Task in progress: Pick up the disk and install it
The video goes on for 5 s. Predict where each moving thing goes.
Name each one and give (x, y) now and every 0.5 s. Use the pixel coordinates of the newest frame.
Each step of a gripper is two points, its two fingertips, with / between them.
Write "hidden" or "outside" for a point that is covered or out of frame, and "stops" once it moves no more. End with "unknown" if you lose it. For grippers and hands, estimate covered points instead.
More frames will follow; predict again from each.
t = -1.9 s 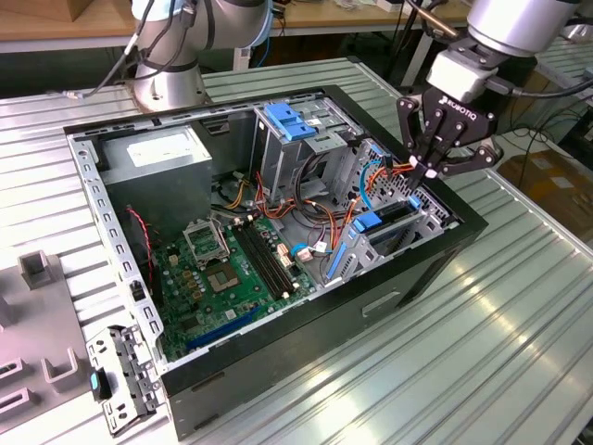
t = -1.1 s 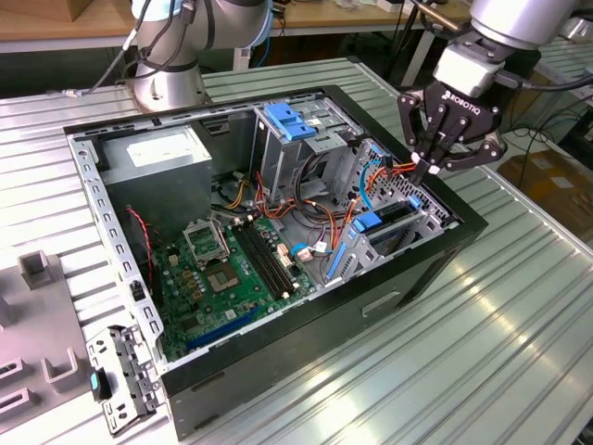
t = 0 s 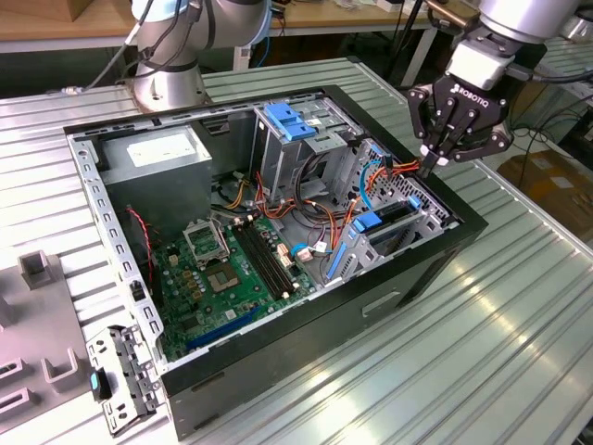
gripper: (426, 171)/(427, 171) (430, 167)/(431, 167) (433, 164)/(434, 164) (437, 160)/(438, 161) (437, 157)/(443, 160) stops

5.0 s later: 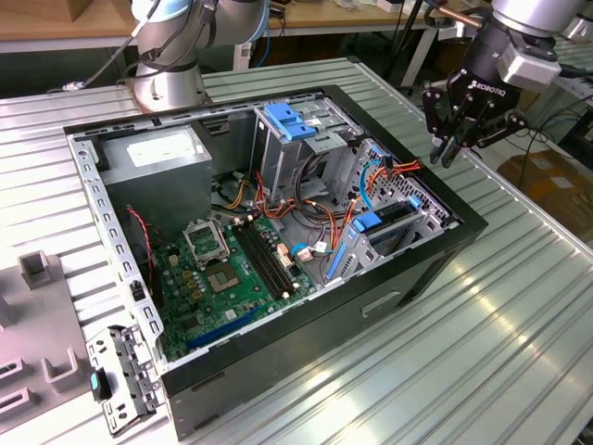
gripper: (436, 157)/(446, 160) (435, 158)/(445, 160) (433, 156)/(443, 158) (432, 156)/(442, 157) (427, 154)/(437, 156) (420, 154)/(435, 156) (417, 158)/(432, 160) (414, 161)/(429, 163) (417, 161)/(426, 162) (422, 157)/(427, 157) (422, 157)/(427, 157)

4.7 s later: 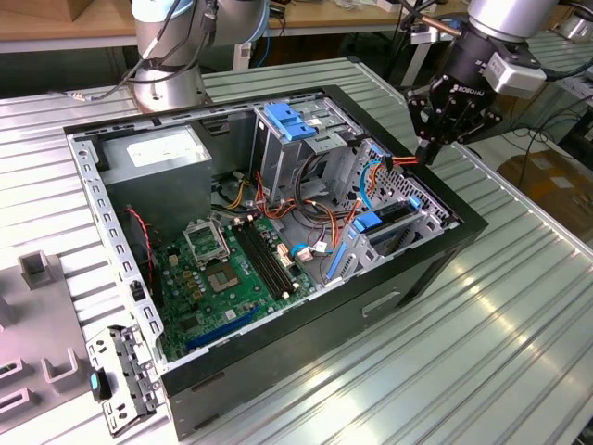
gripper: (422, 157)/(427, 157) (422, 157)/(426, 158) (419, 158)/(423, 159) (416, 159)/(420, 160) (413, 160)/(418, 161) (411, 161)/(416, 162) stops

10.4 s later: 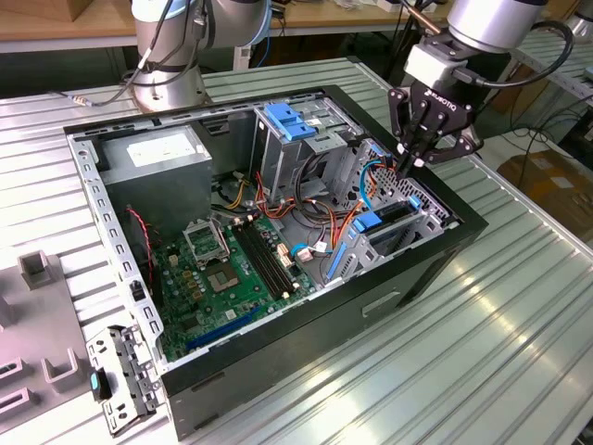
gripper: (404, 169)/(408, 172) (403, 170)/(407, 173) (403, 170)/(407, 173) (403, 170)/(407, 173) (402, 170)/(405, 173) (404, 177)/(407, 180) (399, 181)/(402, 184) stops

